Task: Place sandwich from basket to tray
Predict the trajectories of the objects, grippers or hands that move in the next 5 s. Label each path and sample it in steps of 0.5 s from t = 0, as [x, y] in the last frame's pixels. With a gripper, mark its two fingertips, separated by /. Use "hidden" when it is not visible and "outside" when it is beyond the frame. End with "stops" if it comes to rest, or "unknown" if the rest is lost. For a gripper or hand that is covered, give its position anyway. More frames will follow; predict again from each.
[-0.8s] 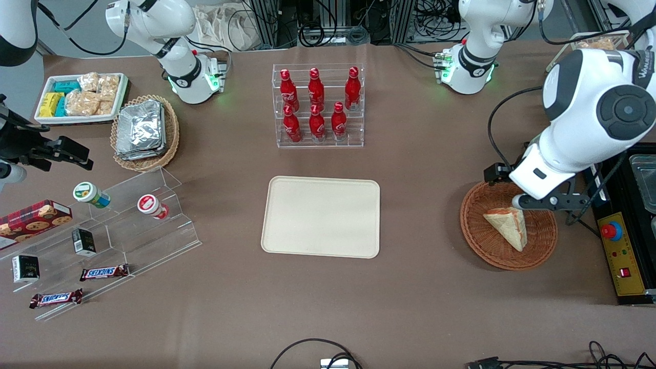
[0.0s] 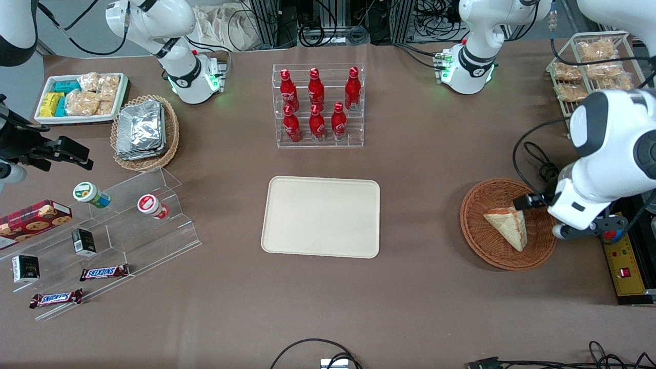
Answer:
triangular sandwich: [509, 225] [509, 225] [509, 225] [509, 225] [495, 227] [481, 228] [422, 226] [368, 225] [364, 228] stops
gripper: [520, 209]/[555, 201] [509, 219]/[532, 204] [507, 218]/[528, 201] [502, 217]/[520, 203] [513, 215]/[518, 211] [503, 214]/[507, 212] [419, 200]/[424, 200] [364, 210]/[368, 210] [366, 214]/[370, 214] [356, 213]/[380, 212] [376, 185]/[407, 184]

